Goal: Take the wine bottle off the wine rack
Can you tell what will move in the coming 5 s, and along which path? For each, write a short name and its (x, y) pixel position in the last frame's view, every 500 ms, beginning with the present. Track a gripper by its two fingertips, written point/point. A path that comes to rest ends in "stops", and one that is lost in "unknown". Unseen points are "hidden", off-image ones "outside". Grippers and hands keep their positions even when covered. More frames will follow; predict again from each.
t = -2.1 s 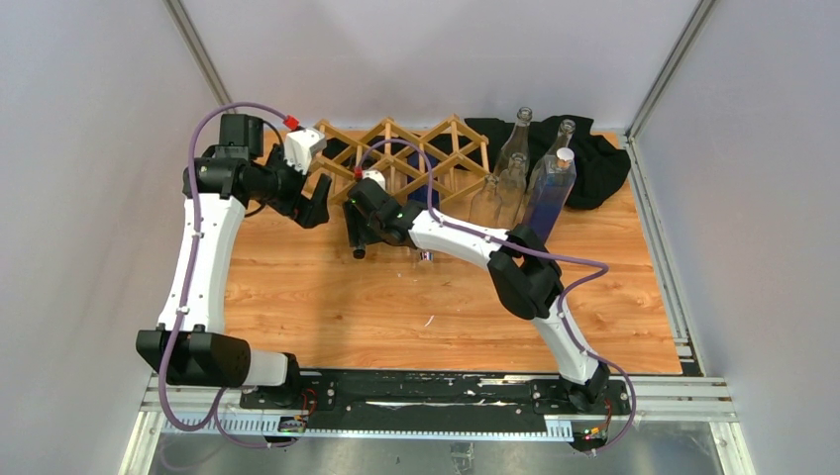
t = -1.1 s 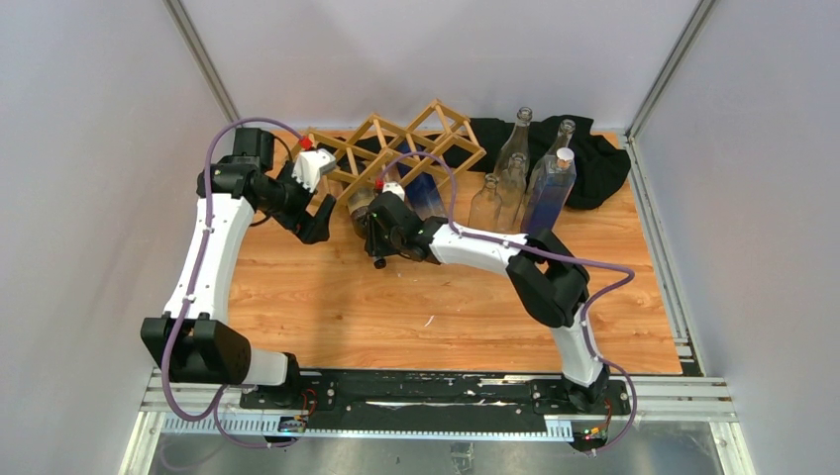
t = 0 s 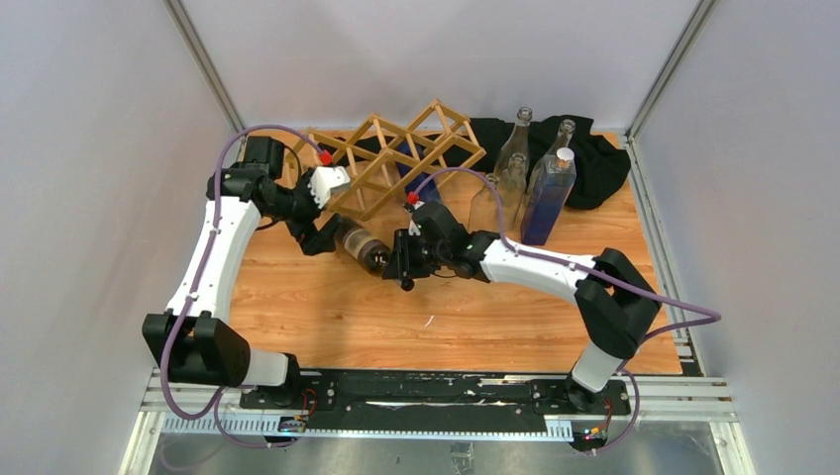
brown wine bottle: (367, 249) (371, 256) (369, 266) (366, 270) (370, 270) (376, 262) (383, 248) (387, 241) (385, 238) (382, 242) (439, 261)
robot's left gripper: (321, 216)/(336, 247) (331, 229)/(341, 264) (338, 242)/(340, 280) (349, 259)/(347, 295) (355, 264)/(354, 296) (365, 256)/(369, 284) (371, 252)/(375, 277) (375, 246)/(383, 268) (374, 247)/(385, 266) (369, 254)/(381, 276) (354, 244)/(370, 270)
robot's right gripper: (384, 276)/(394, 275) (391, 270)/(400, 271) (397, 273)/(405, 274) (400, 275)/(407, 275) (395, 262)/(414, 260) (415, 229)/(439, 228) (416, 213)/(439, 217) (411, 198)/(427, 208) (405, 191)/(416, 196) (399, 194)/(408, 196) (448, 222)/(459, 220)

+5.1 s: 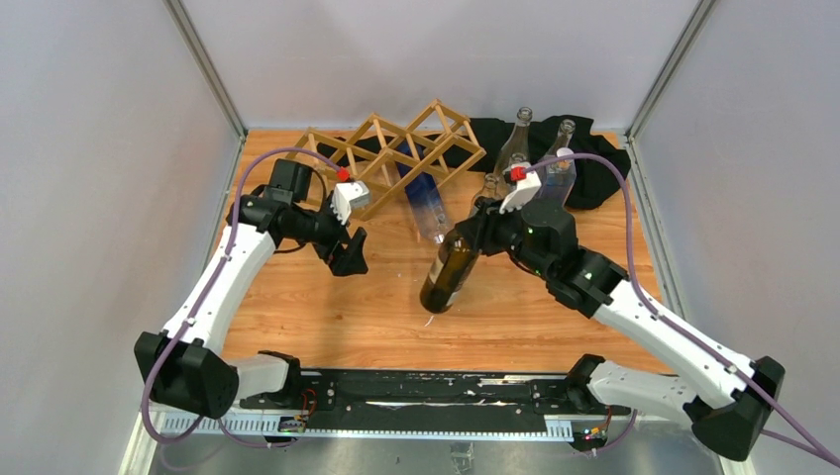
brown wine bottle: (451, 265) (485, 258) (521, 251) stops
square blue glass bottle: (424, 202) (424, 202) (424, 202) (424, 202) (424, 202) (424, 202) (418, 202) (399, 205) (390, 206) stops
wooden lattice wine rack: (387, 161) (387, 161) (387, 161) (387, 161) (387, 161) (387, 161) (381, 163) (364, 166) (356, 168) stops
robot's left gripper: (351, 242)/(368, 268) (337, 222)/(358, 248) (332, 220)/(356, 244) (316, 172)/(344, 195) (304, 158)/(335, 174) (307, 152)/(336, 159) (295, 148)/(318, 153) (259, 148)/(286, 156) (255, 136)/(296, 150) (269, 154)/(308, 169) (293, 185)/(325, 204)
robot's right gripper: (458, 223)/(470, 221) (513, 218)/(527, 216) (524, 216)/(538, 215) (521, 212)/(552, 212) (530, 199)/(565, 201) (514, 195)/(541, 195) (484, 203)/(510, 199) (442, 217)/(477, 210) (390, 225)/(425, 222) (379, 225)/(413, 224) (378, 225)/(397, 226)

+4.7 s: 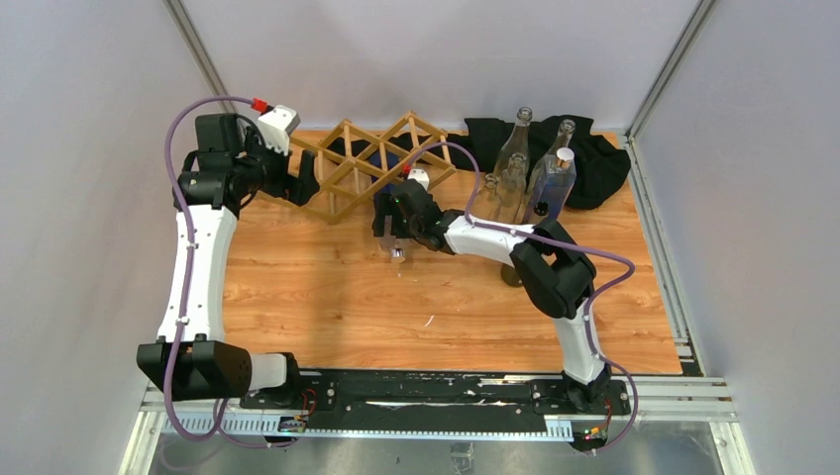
square blue glass bottle: (390, 206) (387, 208) (392, 232) (394, 245) (407, 263) (397, 280) (386, 288) (387, 278) (381, 252) (390, 244) (385, 256)
robot's left gripper: (284, 169)/(319, 185) (300, 203)/(329, 224) (310, 214)/(333, 239) (329, 223)/(344, 256) (348, 224)/(350, 266) (361, 238)/(355, 280) (361, 255)/(355, 283) (360, 255)/(361, 284) (375, 260)/(383, 284) (388, 264)/(392, 285) (385, 276)/(389, 297)
robot's right gripper: (375, 226)/(406, 226) (377, 229)/(399, 230) (386, 251)/(408, 253) (386, 264)/(411, 263) (401, 281)/(427, 278) (387, 294)/(410, 290) (376, 295)/(397, 291) (385, 266)/(407, 265) (408, 235)/(424, 230) (391, 242)/(409, 232) (376, 248)/(389, 235)

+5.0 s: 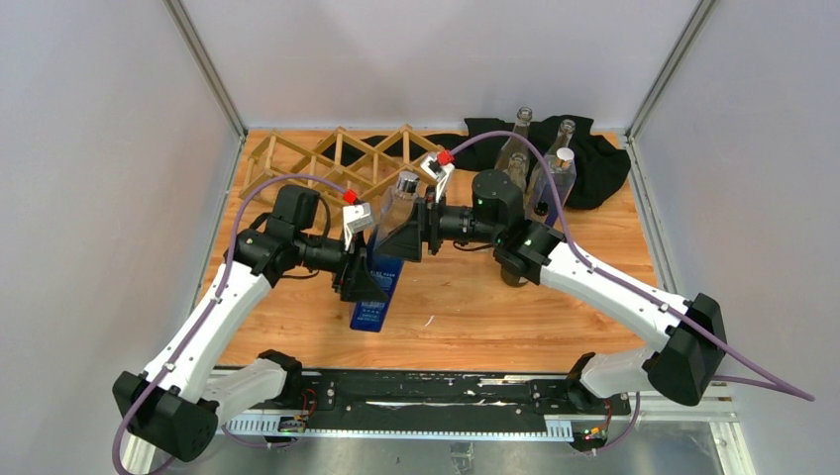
square blue glass bottle: (385, 256) (413, 269) (433, 250) (437, 243) stops
robot's left gripper: (385, 277)/(389, 297) (350, 235)/(368, 259) (311, 221)/(337, 239) (301, 216)/(332, 232) (293, 214)/(326, 228) (289, 209)/(323, 223) (292, 214)/(326, 228) (301, 232)/(334, 242) (297, 224)/(331, 232) stops
robot's right gripper: (377, 247)/(389, 235) (405, 267)/(426, 252) (424, 246)/(449, 229) (421, 241)/(448, 225) (422, 230)/(455, 212) (496, 177)/(542, 169) (597, 192)/(640, 212) (610, 245)/(645, 270) (594, 250)/(627, 270) (580, 244)/(616, 257) (563, 242)/(601, 249)

